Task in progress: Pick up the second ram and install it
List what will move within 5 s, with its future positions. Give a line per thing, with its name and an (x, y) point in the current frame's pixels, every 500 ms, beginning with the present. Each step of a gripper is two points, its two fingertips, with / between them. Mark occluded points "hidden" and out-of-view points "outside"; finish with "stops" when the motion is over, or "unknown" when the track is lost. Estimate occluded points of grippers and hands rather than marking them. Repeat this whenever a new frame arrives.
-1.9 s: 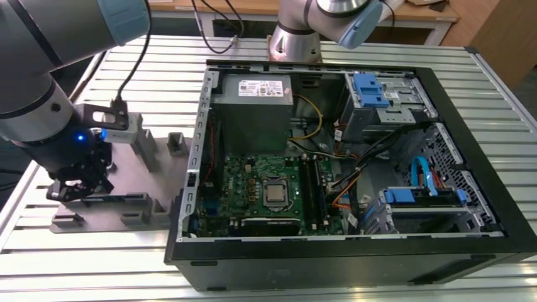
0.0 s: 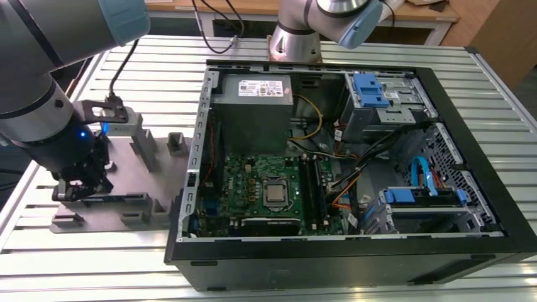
gripper: (106, 188)/(106, 188) (106, 188)/(106, 188) (106, 188)/(106, 188) (107, 185)/(104, 192) (106, 186)/(103, 195) (105, 190)/(102, 200) (107, 192)/(104, 201) (109, 194)/(105, 203) (109, 194)/(105, 203) (107, 197)/(107, 199) (107, 198)/(107, 198)

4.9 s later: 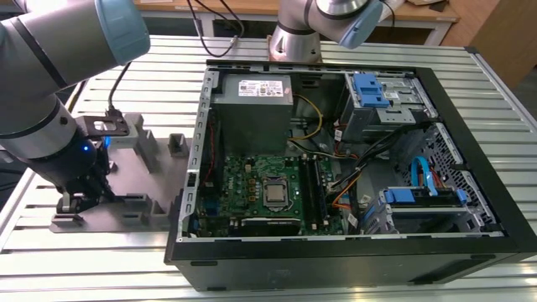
RAM stick: (105, 200) (105, 200) (105, 199) (104, 199) (102, 197) (101, 195) (99, 194) (97, 191) (94, 187) (88, 180) (82, 172)
gripper: (107, 198)/(107, 198) (107, 198)/(107, 198) (107, 198)/(107, 198) (107, 197)/(106, 198) (105, 195)/(105, 196) (103, 194)/(103, 194) (102, 192)/(102, 193) (100, 190)/(100, 191) (97, 186)/(97, 187) (91, 179)/(91, 180) (84, 172)/(84, 172)

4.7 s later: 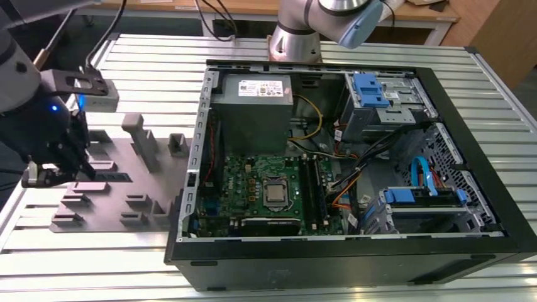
RAM stick: (86, 177) (79, 169) (73, 162) (67, 152) (61, 143) (57, 135) (64, 134) (71, 133) (86, 133) (104, 133) (122, 133)
gripper: (88, 177)/(88, 177) (82, 168)/(81, 169) (74, 160)/(74, 160) (66, 150)/(66, 151) (57, 139)/(57, 140) (50, 130)/(49, 130) (50, 129)/(50, 130) (66, 129)/(65, 130) (84, 129)/(84, 130) (102, 129)/(102, 130) (121, 130)/(121, 130)

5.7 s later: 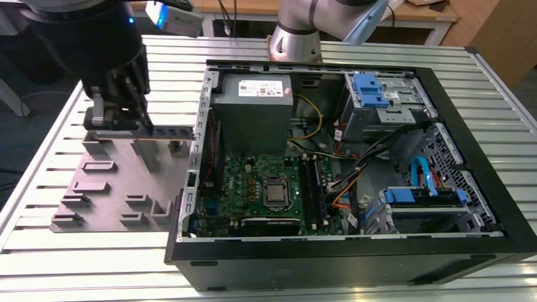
RAM stick: (144, 133) (160, 133) (178, 133) (196, 133) (212, 133) (229, 134) (247, 136) (263, 139) (272, 147) (279, 153) (282, 157)
gripper: (146, 130)/(146, 131) (164, 130)/(164, 131) (182, 131)/(181, 131) (199, 131)/(199, 132) (217, 132)/(217, 132) (234, 132)/(234, 132) (250, 133)/(250, 134) (266, 138)/(266, 138) (279, 144)/(279, 144) (283, 152)/(283, 152) (290, 155)/(290, 156)

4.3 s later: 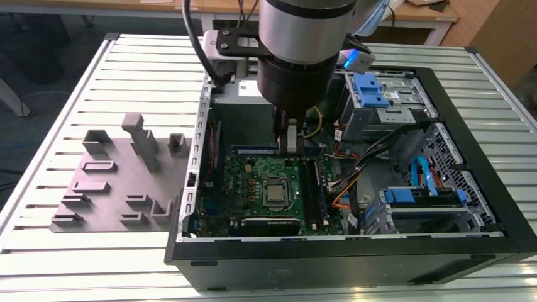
RAM stick: (278, 151) (281, 155) (284, 159) (288, 163) (291, 167) (292, 173) (294, 177) stops
gripper: (281, 150)/(281, 150) (287, 154)/(287, 154) (292, 157)/(292, 158) (293, 161)/(293, 161) (293, 165)/(293, 165) (293, 170)/(293, 171) (292, 175)/(293, 175) stops

